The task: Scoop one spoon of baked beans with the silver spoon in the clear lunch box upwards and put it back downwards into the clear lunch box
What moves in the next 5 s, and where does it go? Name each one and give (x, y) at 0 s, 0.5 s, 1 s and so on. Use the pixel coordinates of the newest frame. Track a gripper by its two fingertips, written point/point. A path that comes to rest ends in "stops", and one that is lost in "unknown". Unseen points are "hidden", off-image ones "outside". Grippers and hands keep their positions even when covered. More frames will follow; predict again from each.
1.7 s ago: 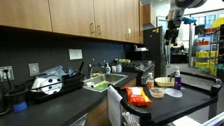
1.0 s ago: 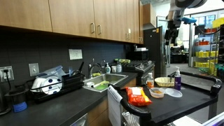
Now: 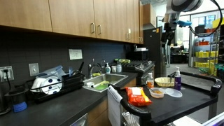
gripper: (169, 46)/(163, 48) (162, 50)/(157, 52) (156, 57)/(152, 60) (151, 65)/(147, 68) (151, 73)/(146, 76) (150, 78)/(145, 82) (150, 81)/(145, 85) (150, 82)/(145, 86) (150, 83)/(145, 86) (149, 84)/(144, 87) (148, 84)/(143, 87)

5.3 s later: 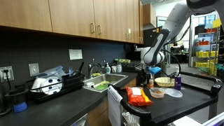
gripper: (148, 84)/(143, 87) (147, 85)/(143, 88) (147, 85)/(143, 88) (148, 86)/(144, 89) (147, 87)/(144, 89) (147, 88)/(145, 89) (147, 89)/(146, 89) (147, 87)/(146, 88) (145, 85)/(144, 86) (143, 84)/(142, 85) (142, 84)/(141, 85)

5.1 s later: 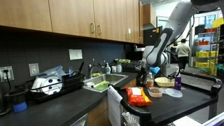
silver spoon: (148, 89) (150, 89) (151, 89) (152, 89) (154, 90) (156, 90) (157, 90) (158, 90) (158, 90) (158, 90) (158, 88)
clear lunch box with beans: (155, 92) (156, 92) (157, 92) (158, 92) (159, 92) (160, 92) (161, 92) stops
gripper: (142, 84)/(141, 85) (143, 86)/(142, 86) (145, 87)/(144, 87) (147, 87)/(147, 88) (148, 88)/(148, 88) (150, 88)/(150, 89) (151, 89)/(151, 90) (152, 89)/(152, 90) (153, 89)/(153, 90) (151, 89)/(152, 90) (150, 88)/(150, 89)

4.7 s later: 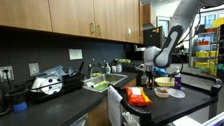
silver spoon: (158, 89) (158, 87) (157, 85) (157, 83) (156, 81) (156, 81) (156, 81) (156, 81) (156, 82) (156, 83) (156, 85)
gripper: (151, 88)/(151, 89) (150, 87)/(150, 88) (149, 84)/(149, 85) (149, 82)/(149, 83) (148, 81)/(148, 82) (148, 80)/(148, 81) (148, 80)/(148, 81) (148, 81)/(149, 82) (148, 81)/(148, 82) (148, 83)/(148, 84) (147, 84)/(147, 85)

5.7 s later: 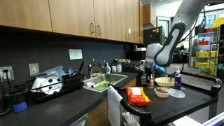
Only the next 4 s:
gripper: (147, 85)/(147, 86) (145, 87)/(145, 88) (144, 87)/(144, 88) (145, 86)/(145, 88) (145, 86)/(145, 88) (145, 85)/(145, 88) (145, 81)/(144, 86) (150, 80)/(149, 84) (153, 78)/(152, 82)

